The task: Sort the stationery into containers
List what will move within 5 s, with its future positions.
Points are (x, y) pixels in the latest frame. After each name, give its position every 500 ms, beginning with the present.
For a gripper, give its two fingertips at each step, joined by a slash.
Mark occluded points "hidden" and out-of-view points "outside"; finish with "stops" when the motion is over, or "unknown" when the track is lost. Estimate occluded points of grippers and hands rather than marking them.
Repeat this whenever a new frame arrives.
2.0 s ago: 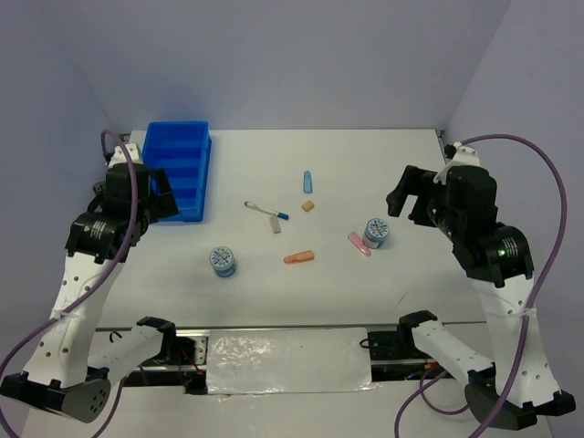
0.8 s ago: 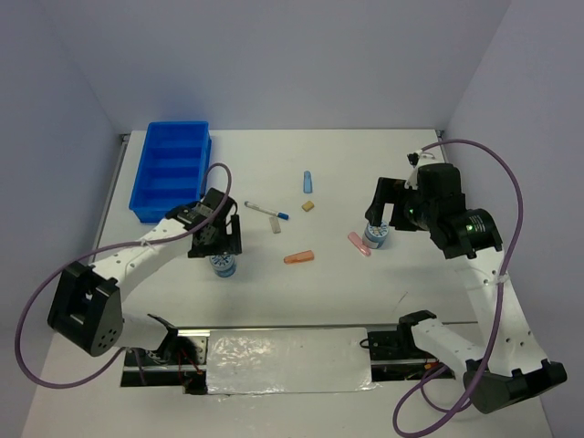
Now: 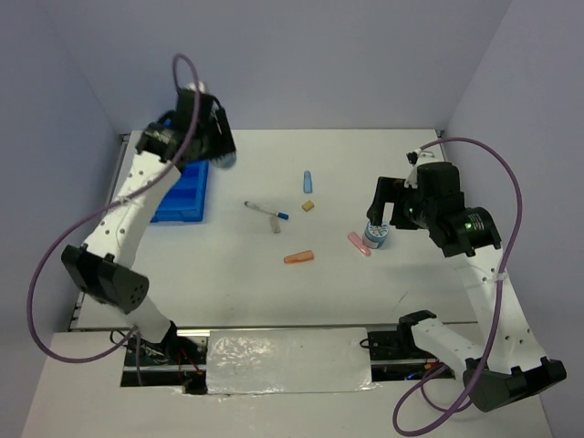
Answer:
blue round jar with patterned lid: (222, 154) (174, 132) (164, 122) (163, 125) (165, 132) (166, 136) hidden hidden (166, 136) stops
blue round jar with patterned lid: (375, 234) (375, 234) (375, 234) (375, 234) (375, 234) (375, 234) (375, 234) (370, 231) (336, 218) (315, 206) (307, 226)
robot's left gripper: (205, 155)/(230, 149) (161, 136)/(178, 123) (151, 118)/(167, 105) (149, 134)/(165, 121) (146, 130)/(166, 114) (161, 130)/(187, 115) (190, 167)/(218, 159) (197, 185)/(226, 179) (231, 197)/(257, 194) (268, 185)/(285, 209) (280, 192)/(295, 220)
robot's right gripper: (369, 213)/(403, 215) (361, 218)/(393, 219) (359, 224)/(390, 225) (355, 223)/(387, 226) (355, 217)/(387, 221) (365, 220)/(394, 225) (366, 230)/(391, 236) (370, 231)/(391, 238) (350, 218)/(372, 221) (311, 204)/(328, 198) (298, 232)/(312, 225)

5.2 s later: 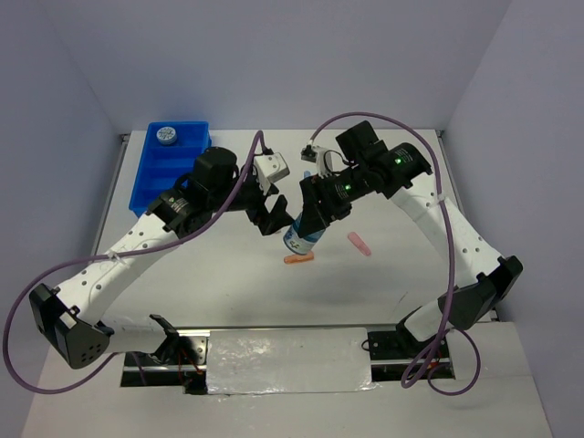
blue round jar with patterned lid: (304, 234) (309, 218) (300, 205) (298, 197) (300, 192) (303, 179) (306, 161) (300, 157) (289, 169) (283, 180) (286, 179)
robot's left gripper: (280, 193)/(295, 221) (281, 186)/(297, 214) (296, 191)/(307, 219) (295, 197)/(305, 218) (297, 194)/(308, 214) (300, 173)/(315, 178) (313, 169)/(324, 159) (316, 167)/(324, 164) (289, 160)/(299, 181) (291, 167)/(299, 199) (297, 166)/(303, 199)
robot's right gripper: (299, 233)/(314, 225) (307, 213)/(325, 207) (291, 204)/(304, 201) (290, 201)/(303, 198) (297, 184)/(313, 186) (328, 171)/(343, 163) (324, 185)/(348, 151) (309, 180)/(328, 144) (315, 178)/(314, 180) (310, 156)/(307, 185) (294, 153)/(290, 183)

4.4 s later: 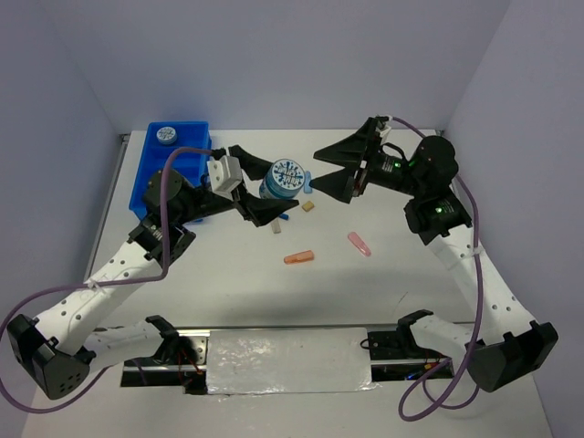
blue round jar with patterned lid: (282, 181) (285, 179) (288, 178) (289, 179) (297, 175) (312, 165) (313, 167) (311, 171) (307, 176) (308, 173) (253, 125)
robot's left gripper: (290, 169)/(299, 200) (296, 165)/(303, 199) (296, 165)/(304, 197) (297, 166)/(304, 198) (296, 162)/(307, 199) (286, 156)/(301, 190) (291, 148)/(305, 185) (298, 154)/(310, 190) (301, 155)/(312, 192) (304, 160)/(314, 187) (253, 122)/(275, 132)
robot's right gripper: (315, 153)/(310, 180) (299, 155)/(295, 186) (295, 152)/(286, 179) (296, 165)/(289, 187) (298, 164)/(292, 186) (321, 142)/(328, 156) (309, 163)/(321, 174) (310, 162)/(324, 173) (305, 164)/(319, 175) (306, 161)/(320, 173) (364, 149)/(378, 170)

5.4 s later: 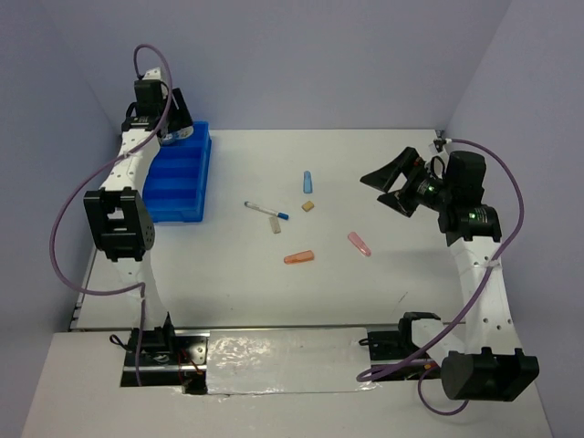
blue round jar with patterned lid: (181, 127) (182, 126) (186, 131) (189, 134) (189, 134) (190, 134) (190, 134) (190, 134) (188, 134) (185, 133) (184, 129)
robot's left gripper: (170, 124)/(191, 117) (170, 124)/(190, 119) (174, 130)/(193, 125) (169, 126)/(194, 119) (166, 104)/(192, 98) (178, 123)/(203, 119) (174, 122)/(199, 119) (174, 122)/(199, 119) (180, 132)/(200, 130) (178, 129)/(198, 125) (172, 124)/(190, 119)
robot's right gripper: (362, 178)/(378, 196) (359, 197)/(377, 214) (359, 198)/(377, 215) (350, 195)/(370, 210) (321, 208)/(343, 218) (320, 202)/(343, 212) (320, 204)/(342, 215) (319, 206)/(342, 217) (319, 206)/(342, 217) (319, 206)/(341, 217) (319, 211)/(342, 222)

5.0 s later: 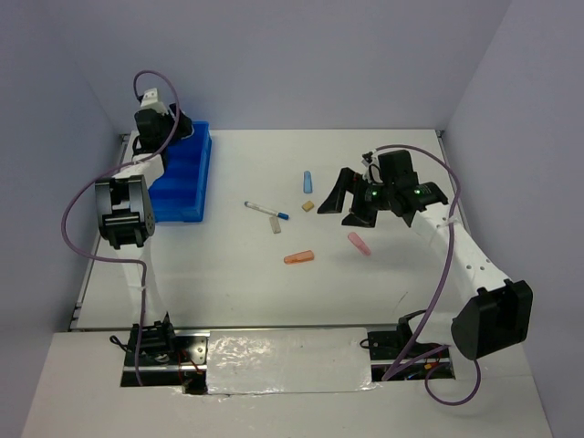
robot's left gripper: (172, 124)/(190, 119) (175, 126)/(193, 122) (177, 130)/(195, 126) (177, 130)/(194, 126) (178, 128)/(195, 124) (180, 127)/(197, 124) (178, 132)/(200, 127) (154, 111)/(178, 98) (195, 176)/(218, 159) (174, 202)/(202, 188) (182, 203)/(210, 192)
robot's right gripper: (319, 211)/(342, 222) (316, 216)/(339, 227) (311, 216)/(333, 226) (307, 217)/(329, 226) (306, 218)/(328, 227) (304, 215)/(327, 223) (299, 210)/(322, 218) (298, 190)/(325, 196) (305, 183)/(332, 183) (308, 188)/(325, 187) (307, 191)/(314, 190)

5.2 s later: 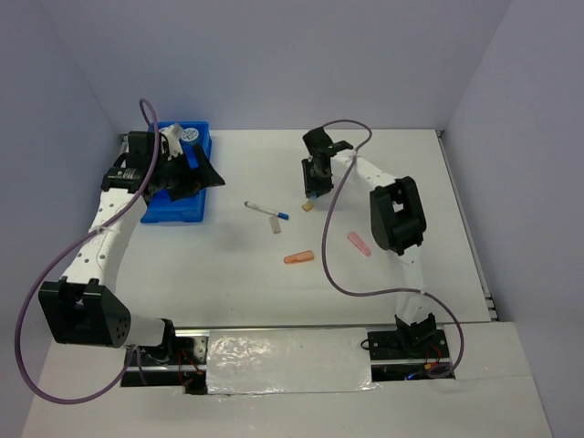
light blue highlighter: (311, 188) (288, 162) (274, 165) (263, 167) (191, 143) (181, 142) (180, 160) (180, 163) (180, 163) hidden hidden
pink highlighter: (359, 244) (359, 244) (359, 244) (359, 244) (359, 244) (359, 244) (359, 244) (359, 244) (354, 241) (334, 229) (285, 191)
robot's left gripper: (199, 191)/(223, 181) (240, 162)/(253, 149) (256, 165)/(269, 152) (267, 158)/(268, 156) (183, 137)/(185, 135) (173, 135)/(175, 132) (161, 159)/(173, 139) (151, 122)/(168, 101) (190, 159)/(217, 147) (230, 168)/(254, 158) (273, 179)/(293, 168)
robot's right gripper: (308, 196)/(316, 195) (288, 173)/(296, 173) (273, 180)/(281, 179) (259, 178)/(274, 176) (320, 172)/(348, 178) (332, 185)/(360, 188) (339, 197)/(367, 199) (341, 232)/(366, 230) (351, 250)/(369, 248) (325, 232)/(332, 232) (277, 194)/(283, 194)

